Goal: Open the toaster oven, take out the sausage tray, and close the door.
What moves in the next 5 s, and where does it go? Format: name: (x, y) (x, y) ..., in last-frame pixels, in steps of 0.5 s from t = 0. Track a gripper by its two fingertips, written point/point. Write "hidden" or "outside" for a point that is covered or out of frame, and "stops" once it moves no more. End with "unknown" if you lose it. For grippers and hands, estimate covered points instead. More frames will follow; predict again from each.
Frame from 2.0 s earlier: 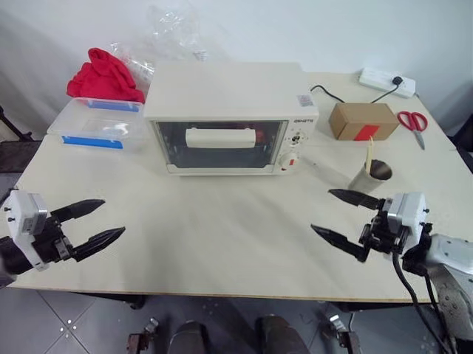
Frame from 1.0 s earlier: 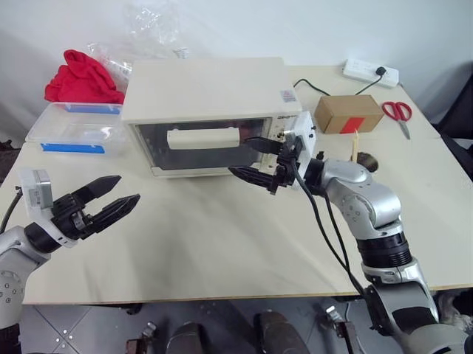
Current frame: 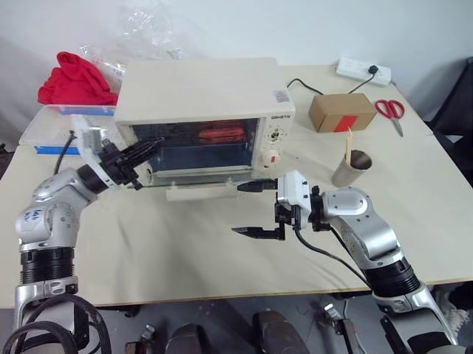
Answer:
glass toaster oven door with white handle: (203, 181) (209, 192) (210, 201) (204, 202) (197, 204) (194, 204) (191, 205) (191, 205) (186, 207) (184, 209) (180, 212)
metal baking tray: (197, 128) (207, 127) (207, 127) (198, 127) (188, 127) (186, 127) (181, 128) (181, 128) (174, 129) (171, 131) (171, 147)
red sausage: (221, 133) (231, 133) (230, 133) (221, 132) (211, 132) (209, 132) (205, 133) (205, 133) (197, 133) (194, 134) (193, 150)
red sausage: (219, 122) (228, 122) (228, 122) (219, 122) (209, 122) (207, 122) (202, 122) (202, 122) (194, 122) (192, 123) (190, 134)
left gripper: (160, 139)/(165, 139) (177, 171)/(179, 173) (171, 199)/(173, 201) (165, 197)/(171, 205) (159, 195)/(171, 209) (160, 195)/(172, 209) (162, 194)/(174, 207) (162, 194)/(174, 207) (159, 193)/(171, 206) (146, 177)/(159, 190) (133, 165)/(149, 178)
right gripper: (236, 188)/(231, 229) (279, 203)/(271, 240) (290, 170)/(275, 210) (240, 146)/(233, 172) (202, 136)/(205, 145) (197, 137)/(199, 143) (200, 141)/(201, 145) (196, 138)/(198, 143) (197, 140)/(198, 144) (194, 142)/(196, 145) (192, 159)/(194, 163)

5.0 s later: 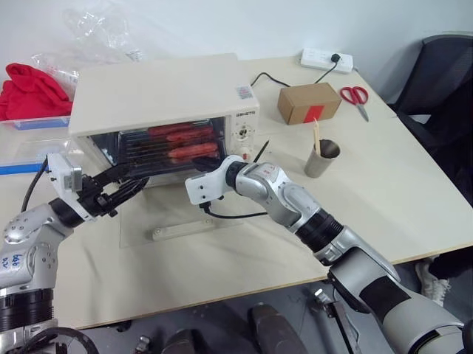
glass toaster oven door with white handle: (180, 212) (185, 209) (190, 206) (193, 204) (196, 204) (197, 203) (200, 203) (204, 202) (211, 201) stops
metal baking tray: (171, 147) (178, 169) (190, 190) (191, 190) (182, 196) (183, 199) (182, 200) (155, 214) (117, 223) (58, 210) (72, 192)
red sausage: (193, 150) (205, 178) (217, 192) (219, 191) (214, 195) (218, 197) (220, 198) (196, 206) (161, 206) (95, 189) (104, 176)
red sausage: (190, 134) (200, 153) (208, 171) (207, 170) (200, 173) (210, 182) (215, 191) (190, 200) (154, 201) (85, 185) (95, 172)
red sausage: (170, 128) (180, 147) (187, 169) (184, 170) (176, 173) (178, 175) (177, 176) (149, 191) (109, 202) (59, 209) (77, 192)
left gripper: (133, 165)/(149, 178) (116, 177)/(126, 188) (124, 201)/(134, 206) (137, 206)/(141, 209) (148, 203)/(149, 206) (156, 209)/(155, 212) (161, 212)/(159, 215) (134, 231)/(134, 235) (99, 246)/(101, 250) (54, 243)/(57, 246) (70, 220)/(72, 223)
right gripper: (192, 159)/(194, 163) (203, 183)/(205, 187) (216, 198)/(218, 204) (218, 198)/(220, 204) (215, 202)/(218, 208) (220, 203)/(223, 208) (220, 201)/(221, 212) (248, 190)/(246, 213) (271, 189)/(265, 219) (284, 202)/(275, 218) (274, 212)/(274, 215)

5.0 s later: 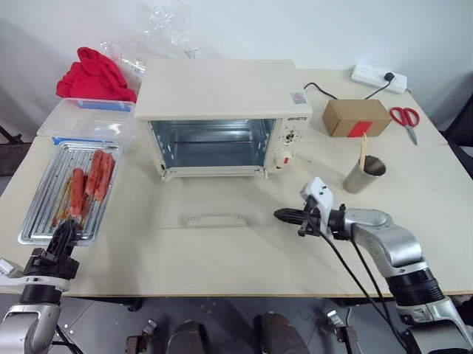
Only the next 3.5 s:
glass toaster oven door with white handle: (215, 201) (214, 167) (214, 145) (219, 145) (224, 145) (223, 145) stops
metal baking tray: (72, 192) (71, 193) (82, 199) (142, 224) (197, 242) (220, 236) (232, 232) (231, 232)
red sausage: (104, 176) (103, 177) (115, 184) (177, 218) (234, 245) (250, 249) (258, 251) (257, 251)
red sausage: (95, 172) (94, 173) (107, 180) (171, 211) (230, 237) (247, 240) (256, 241) (256, 242)
red sausage: (77, 192) (76, 193) (87, 198) (144, 223) (197, 240) (215, 230) (226, 224) (226, 224)
left gripper: (70, 220)/(72, 223) (69, 221)/(71, 224) (78, 225)/(80, 228) (125, 243)/(125, 246) (169, 253)/(168, 257) (191, 241)/(189, 245) (189, 226)/(188, 235) (116, 212)/(127, 240)
right gripper: (274, 212)/(274, 215) (273, 171)/(272, 174) (277, 150)/(276, 156) (291, 183)/(289, 208) (304, 209)/(301, 251) (311, 211)/(304, 253) (319, 213)/(310, 256) (338, 219)/(332, 263)

